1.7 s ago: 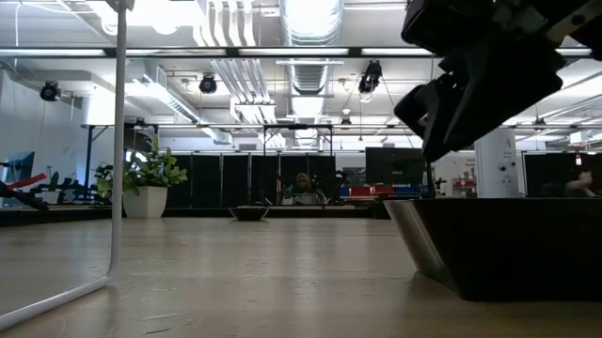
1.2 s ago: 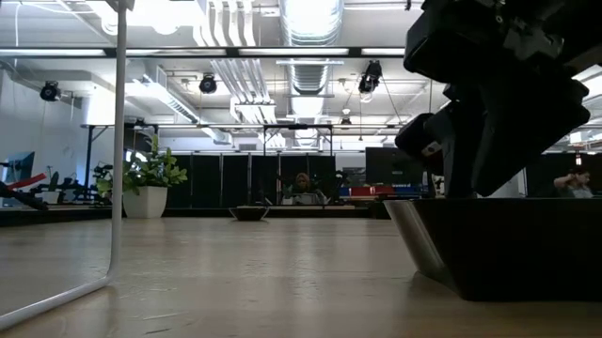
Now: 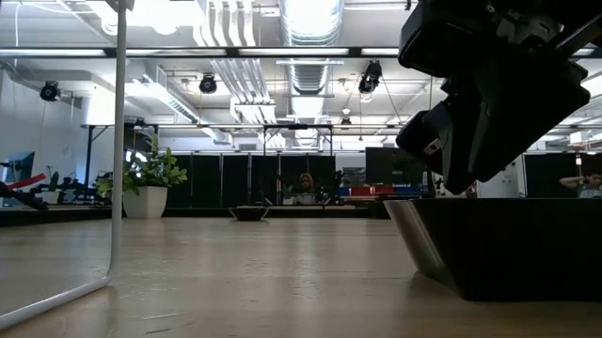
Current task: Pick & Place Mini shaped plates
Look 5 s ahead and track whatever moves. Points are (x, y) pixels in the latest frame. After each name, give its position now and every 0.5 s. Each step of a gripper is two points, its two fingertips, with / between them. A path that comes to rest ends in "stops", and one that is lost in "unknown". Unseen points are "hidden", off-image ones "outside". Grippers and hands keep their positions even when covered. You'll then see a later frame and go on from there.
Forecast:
black square mini plate: (510, 248) (510, 247) (507, 228) (459, 169) (344, 69) (271, 35) (243, 30) (215, 25) stops
robot's left gripper: outside outside outside outside outside outside outside outside (184, 5)/(191, 7) (190, 11)/(191, 11) (191, 12)/(191, 12)
robot's right gripper: (473, 178)/(454, 189) (477, 214)/(455, 220) (472, 242)/(456, 245) (424, 174)/(423, 174) (352, 79)/(352, 79) (289, 42)/(289, 42) (242, 39)/(242, 39) (235, 33)/(235, 33) stops

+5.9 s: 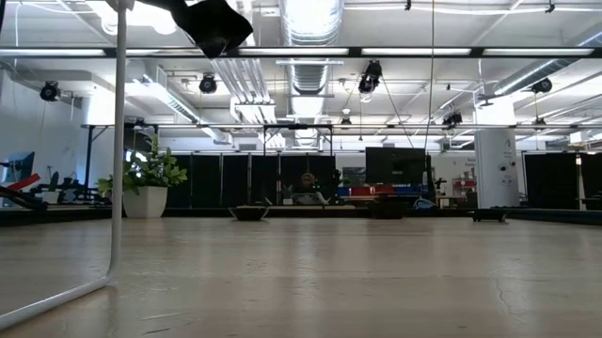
robot's left gripper: (190, 11)/(190, 11) (177, 5)/(177, 5) outside outside outside outside outside outside outside outside outside

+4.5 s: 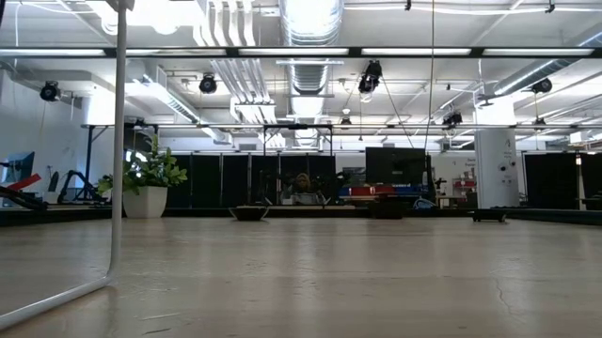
robot's left gripper: outside outside outside outside outside (211, 65)/(210, 62) (229, 128)/(233, 126) (215, 150)/(221, 149) (211, 172)/(217, 168) (214, 189)/(220, 185) (236, 194)/(238, 198)
robot's right gripper: outside outside outside outside outside outside (339, 4)/(345, 12) (342, 46)/(348, 54) stops

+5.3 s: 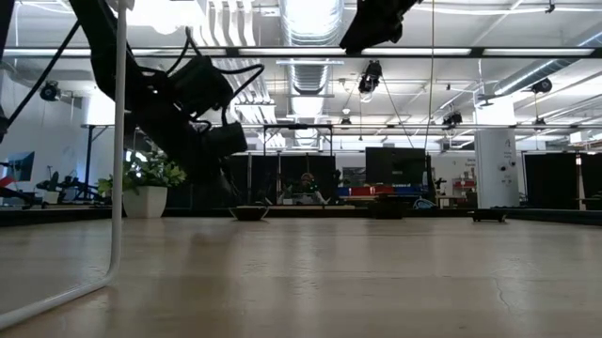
black rounded mini plate: (249, 213) (249, 213) (249, 213) (249, 213) (249, 213) (246, 205) (231, 168) (187, 120) (130, 55) (75, 14) hidden
robot's left gripper: (234, 194)/(235, 199) (233, 194)/(234, 199) (242, 202)/(244, 207) (249, 206)/(250, 210) (248, 208)/(249, 211) (248, 210)/(248, 210) (247, 167)/(247, 167) (183, 111)/(183, 111) (96, 22)/(96, 22) outside outside
robot's right gripper: (342, 47)/(347, 53) (343, 48)/(347, 53) (343, 48)/(347, 53) (343, 48)/(347, 53) (343, 48)/(347, 53) (341, 45)/(345, 50) (341, 46)/(346, 51) (340, 44)/(346, 52) (337, 36)/(342, 47) stops

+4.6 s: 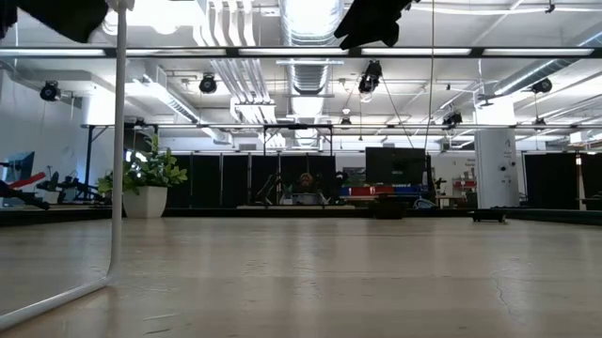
black rounded mini plate: (64, 8) hidden hidden hidden hidden hidden hidden (206, 0) (212, 0) (215, 0) (219, 0)
robot's left gripper: outside outside outside outside outside outside (190, 1)/(190, 1) (197, 7)/(197, 7) (203, 1)/(203, 1) (206, 5)/(206, 5) (210, 6)/(210, 6)
robot's right gripper: (337, 37)/(342, 47) (335, 35)/(340, 45) (297, 5)/(301, 21) outside outside outside outside outside outside stops

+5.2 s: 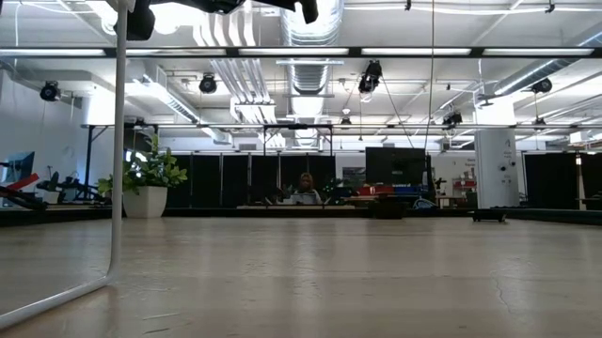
black rounded mini plate: (221, 0) (227, 1) (227, 2) (227, 4) (229, 6) (232, 11) (235, 17) stops
robot's left gripper: (211, 6)/(211, 6) (211, 8)/(211, 8) (211, 8)/(211, 8) (213, 3)/(209, 13) (212, 1)/(210, 12) outside/(208, 5) outside/(207, 2) outside/(196, 2) (186, 3)/(192, 7) (191, 13)/(197, 16) outside
robot's right gripper: outside outside outside outside outside (250, 0)/(250, 0) (254, 7)/(254, 7) (258, 13)/(258, 13) stops

